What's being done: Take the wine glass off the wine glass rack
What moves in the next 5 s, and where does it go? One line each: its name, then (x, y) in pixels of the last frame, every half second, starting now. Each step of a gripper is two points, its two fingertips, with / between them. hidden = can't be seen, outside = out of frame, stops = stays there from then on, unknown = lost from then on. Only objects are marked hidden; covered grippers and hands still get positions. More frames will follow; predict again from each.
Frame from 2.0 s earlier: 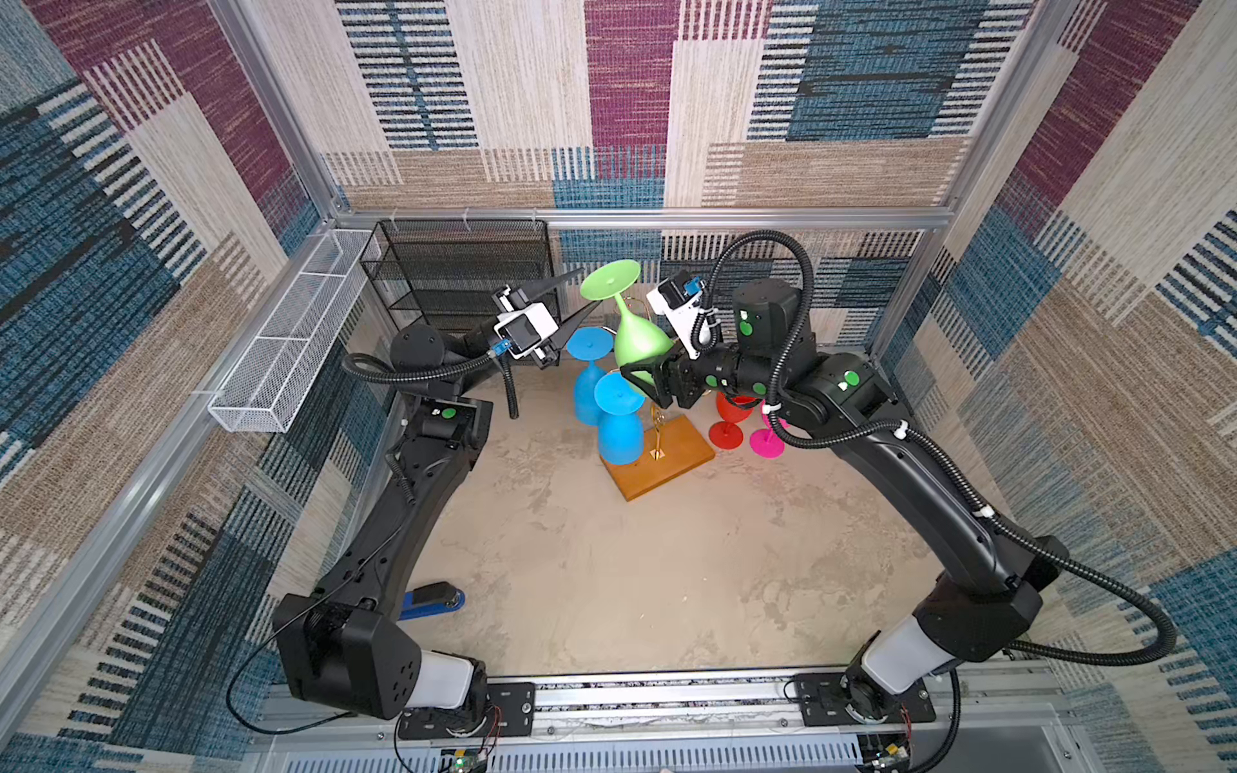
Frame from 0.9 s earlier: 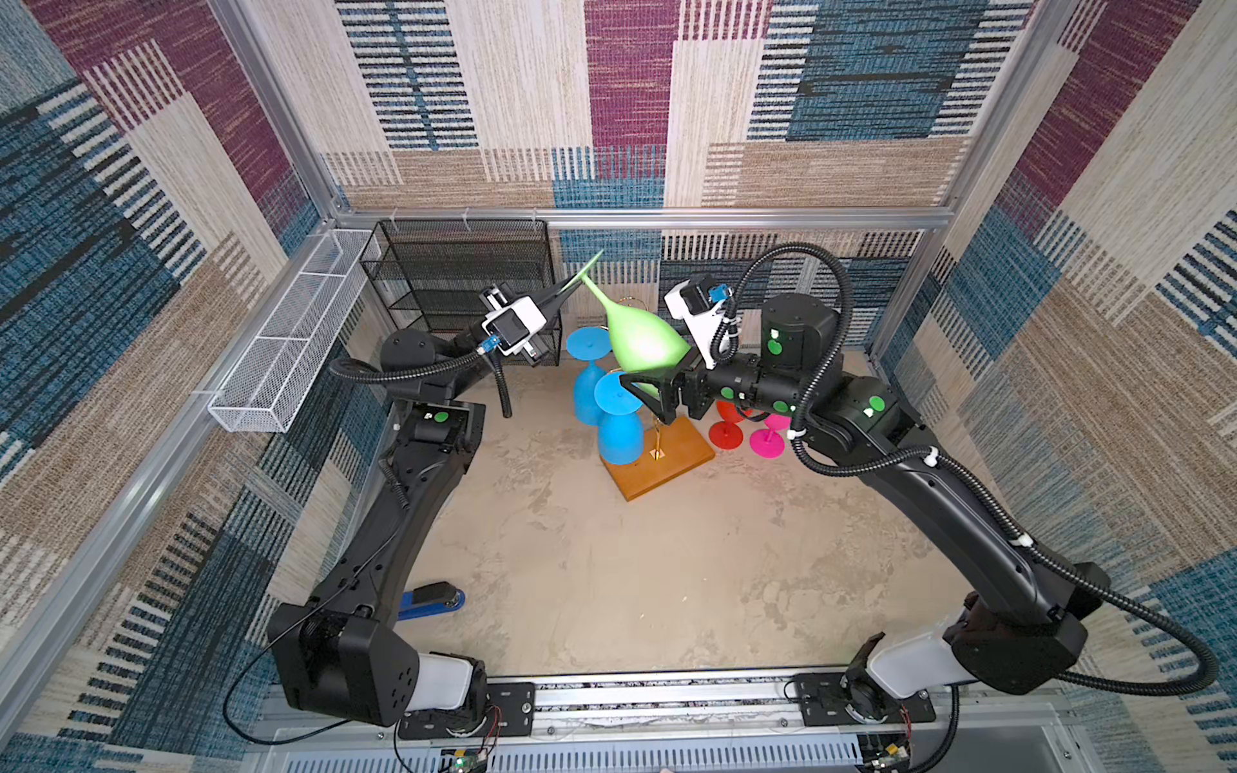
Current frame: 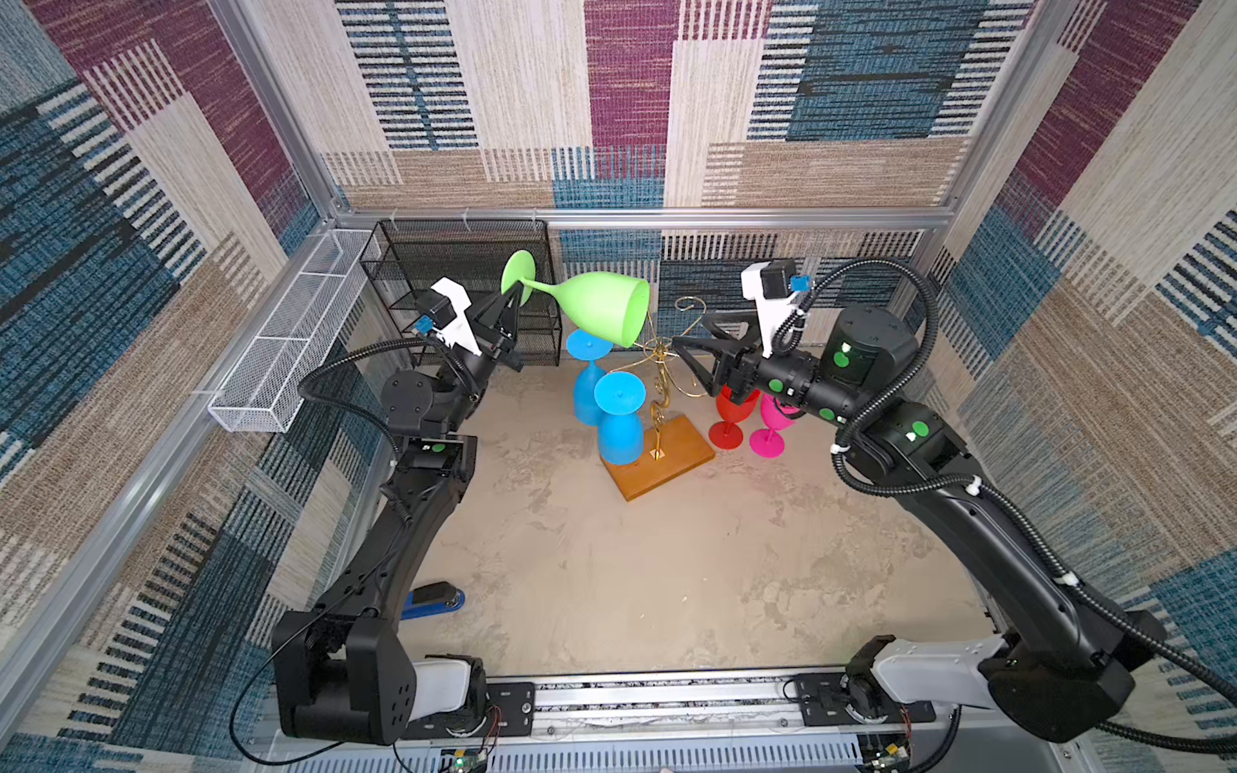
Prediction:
green wine glass: (590, 303) (591, 307) (595, 311) (610, 301) (638, 319) (619, 429) (654, 507) (736, 510) (775, 477) (808, 473) (819, 462)
robot's left gripper: (519, 283)/(521, 283) (521, 288)/(523, 289) (525, 292)/(527, 293) (508, 288)/(536, 303) (453, 310)/(493, 319) (417, 322)/(456, 320) (405, 344)/(439, 336) (406, 356)/(442, 350) (420, 368)/(455, 363) (443, 370)/(478, 370) (451, 368)/(490, 372)
robot's right gripper: (673, 341)/(701, 320) (634, 314)/(659, 296) (624, 302)/(626, 301) (635, 295)/(637, 294) (677, 306)/(679, 304) (640, 412)/(642, 410) (669, 497)/(671, 495) (761, 508)/(763, 507) (802, 478)/(806, 478) (835, 475)/(838, 475) (845, 462)/(848, 462)

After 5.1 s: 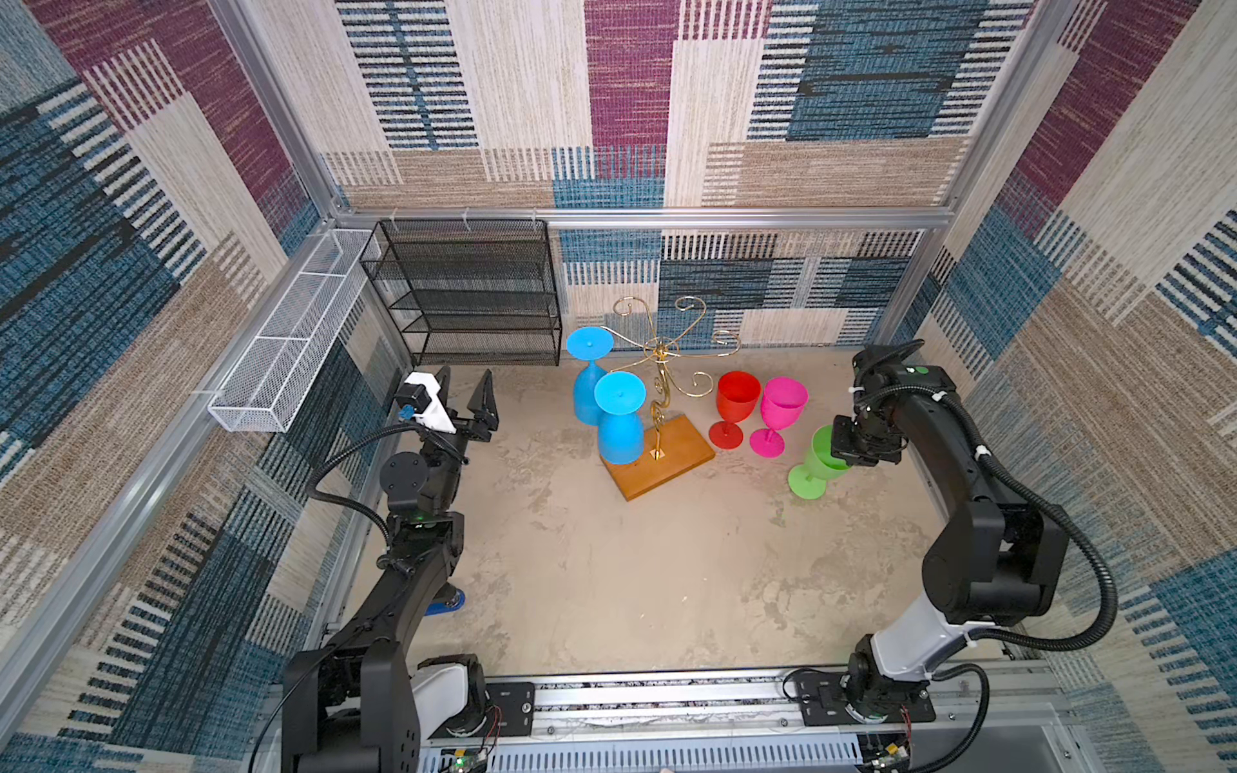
green wine glass: (821, 460) (825, 449) (825, 439) stops
robot's left gripper: (449, 368)/(489, 372) (449, 368)/(490, 372) (450, 368)/(490, 372) (448, 368)/(488, 372) (437, 353)/(474, 353) (511, 393)/(524, 388) (579, 432)/(590, 423) (592, 428)/(604, 419) (598, 410)/(608, 400) (603, 402)/(611, 393) (606, 398)/(610, 393)
robot's right gripper: (849, 462)/(852, 463) (850, 448)/(853, 448) (852, 432)/(855, 433) (841, 408)/(867, 414) (843, 337)/(892, 352) (829, 326)/(869, 331) (814, 338)/(848, 339) (812, 340)/(845, 340) stops

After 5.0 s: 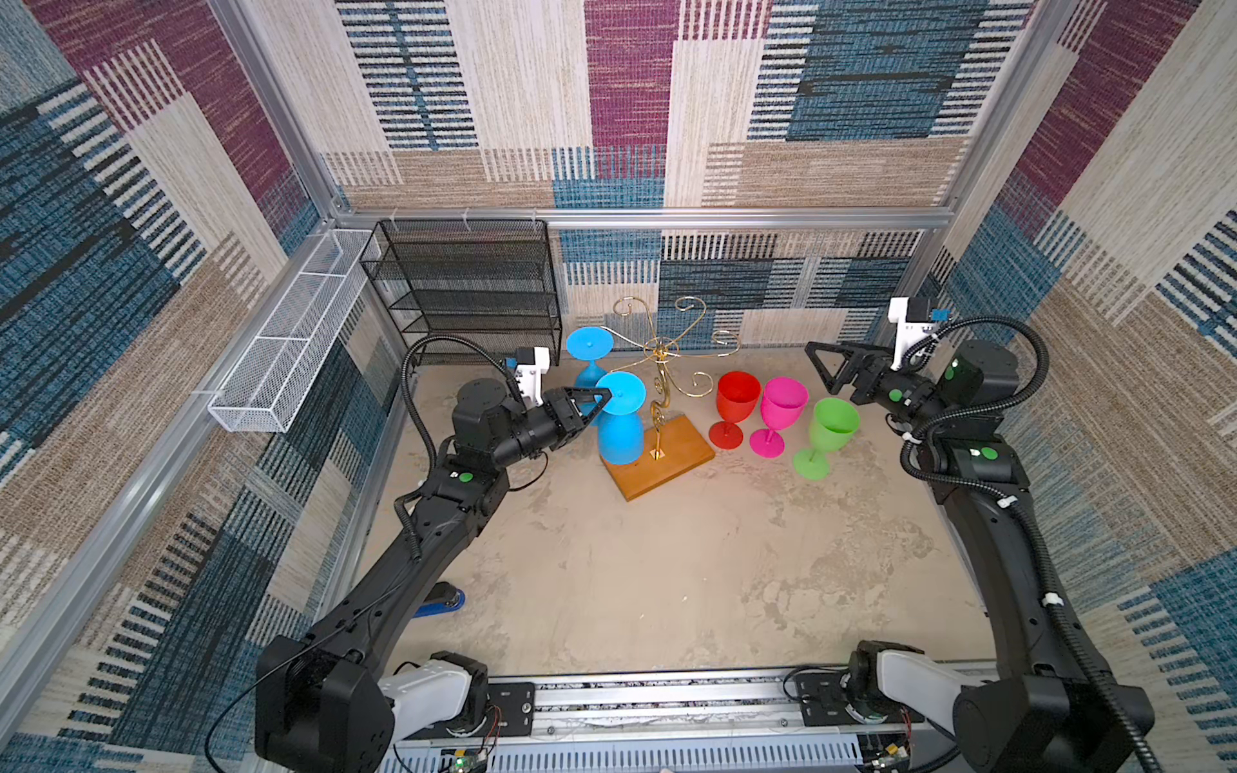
blue wine glass: (620, 419) (617, 408) (614, 403) (611, 397) (616, 393) (629, 389) (632, 390) (633, 386) (637, 391) (621, 414) (555, 412)
robot's left gripper: (606, 398)/(610, 393) (605, 394)/(606, 392) (602, 391)/(603, 391) (594, 385)/(595, 384) (600, 373)/(600, 373) (615, 374)/(616, 373) (617, 378)/(617, 377) (617, 374)/(617, 373) (626, 377)/(627, 376) (620, 401)/(621, 400) (527, 410)/(528, 410)

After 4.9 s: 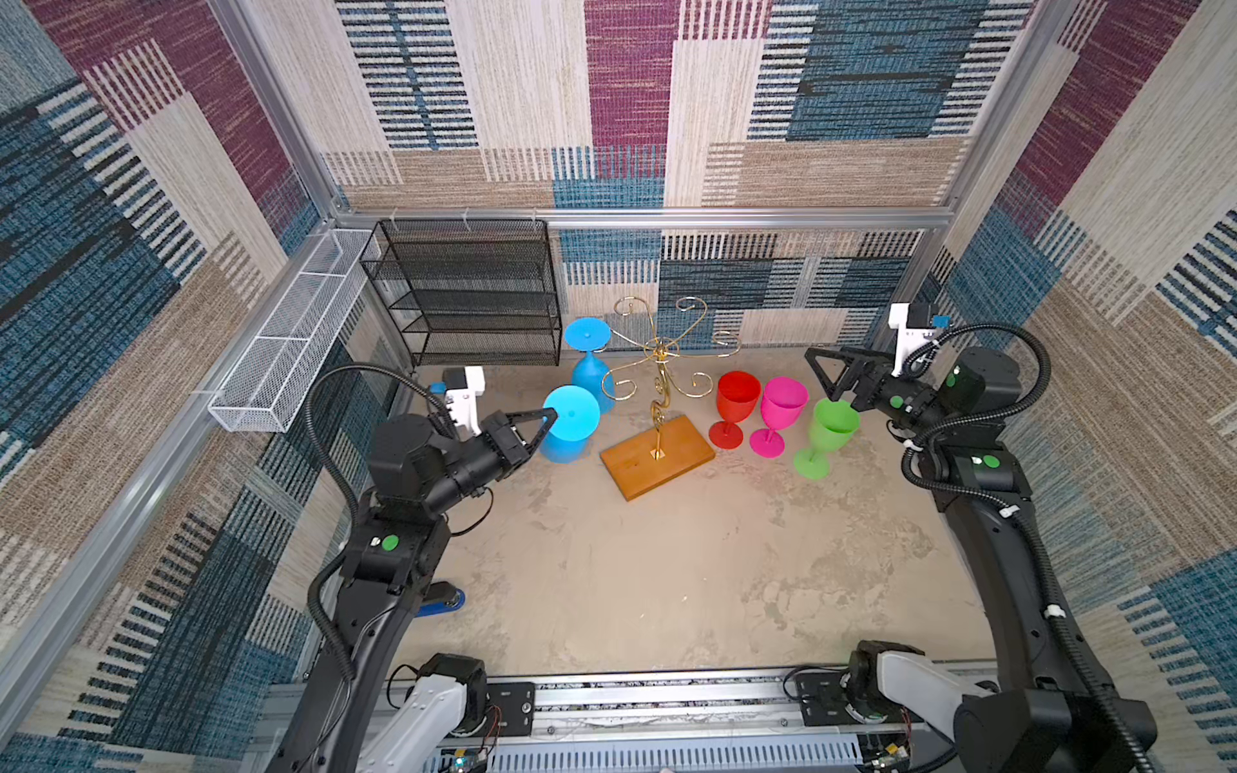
blue wine glass: (568, 423) (502, 365) (512, 316) (536, 299) (542, 291) (544, 288) (546, 289) (547, 290) (548, 289) (554, 286) (570, 280)
robot's left gripper: (555, 413)/(556, 413) (480, 356)/(480, 355) (474, 306)/(474, 306) (494, 284)/(494, 283) (496, 274)/(495, 273) (497, 277)/(496, 276) (499, 279)/(498, 278) (499, 280)/(498, 279) (499, 280)/(498, 279) (500, 278)/(487, 264) (492, 274)/(482, 264)
robot's right gripper: (809, 352)/(840, 351) (795, 343)/(830, 326) (708, 363)/(741, 310) (597, 343)/(628, 276) (540, 330)/(567, 267) (526, 326)/(558, 266) (536, 329)/(571, 271) (537, 326)/(573, 268) (541, 328)/(574, 274) (544, 330)/(574, 282) (558, 332)/(586, 290)

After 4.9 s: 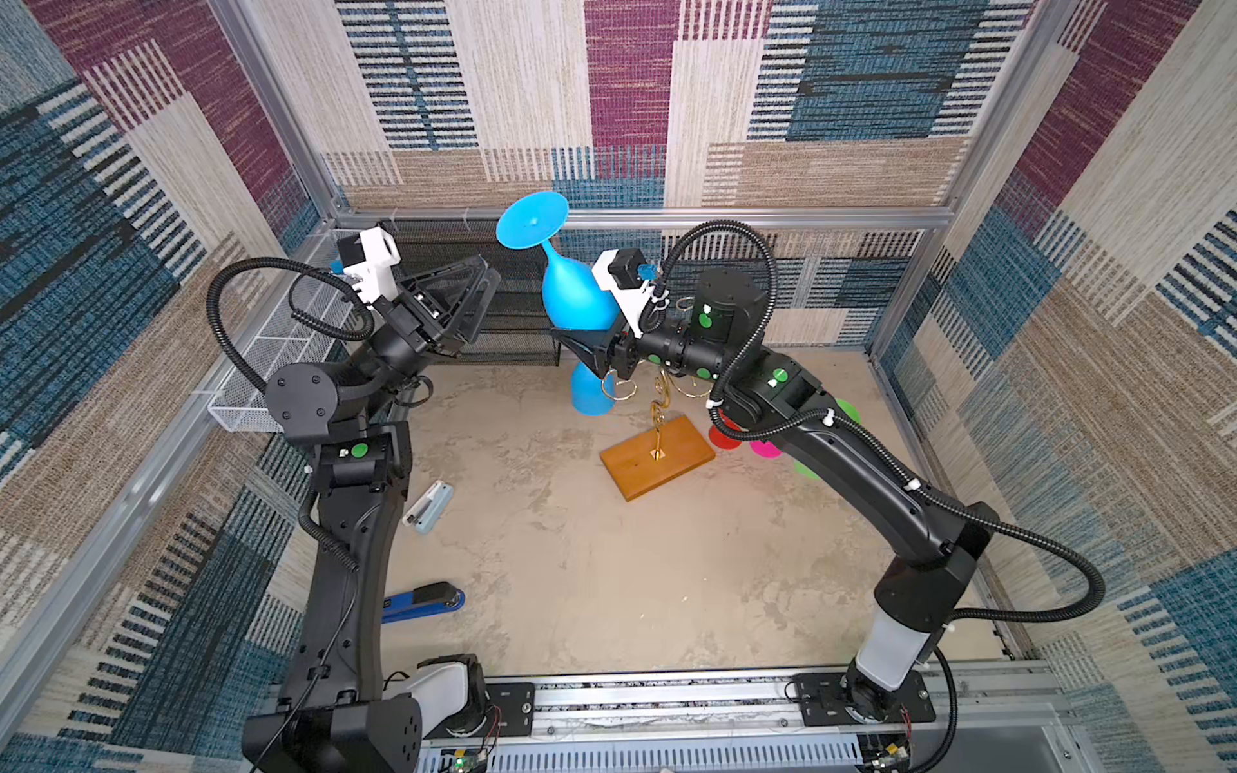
blue wine glass: (566, 276) (596, 301) (606, 323) (606, 342) (603, 352) (590, 330) (578, 320) (573, 328) (575, 330) (608, 334) (629, 404)
robot's left gripper: (494, 274)/(482, 262) (470, 289)/(486, 296) (503, 282)/(528, 312) (530, 291)/(551, 323) (549, 299)/(557, 313) (538, 294)/(540, 296) (492, 290)/(494, 291) (495, 305)/(496, 306) (498, 309)/(500, 310) (479, 303)/(514, 330) (425, 322)/(471, 326)
robot's right gripper: (554, 331)/(582, 288) (585, 355)/(612, 317) (602, 379)/(627, 343) (597, 393)/(619, 359) (594, 405)/(615, 372) (599, 418)/(629, 366) (657, 409)/(690, 362) (623, 352)/(651, 319) (606, 319)/(607, 318) (633, 324)/(635, 323) (676, 379)/(678, 377)

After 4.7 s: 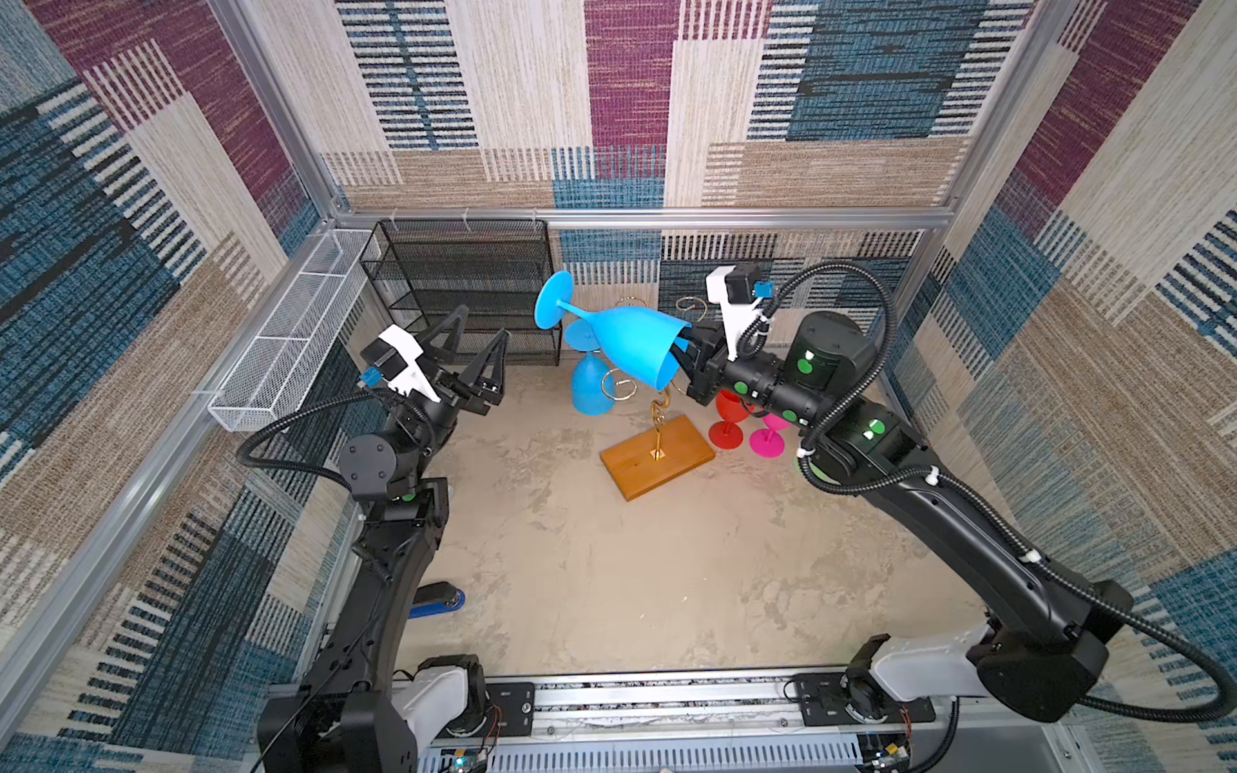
blue wine glass: (624, 336) (631, 438) (667, 507) (750, 501) (742, 473) stops
robot's left gripper: (464, 309)/(504, 332) (426, 334)/(469, 333) (417, 344)/(459, 339) (420, 358)/(462, 350) (423, 364)/(465, 357) (425, 367)/(467, 360) (427, 360)/(466, 350) (502, 361)/(515, 349) (549, 364)/(559, 350) (565, 354)/(575, 341) (574, 348)/(581, 339)
robot's right gripper: (656, 329)/(658, 328) (649, 430)/(651, 427) (696, 518)/(699, 517) (775, 498)/(778, 497) (765, 468)/(768, 467) (760, 468)/(765, 467) (736, 428)/(770, 421) (750, 385)/(799, 378) (742, 373)/(785, 361) (741, 378)/(782, 365) (738, 382)/(778, 368)

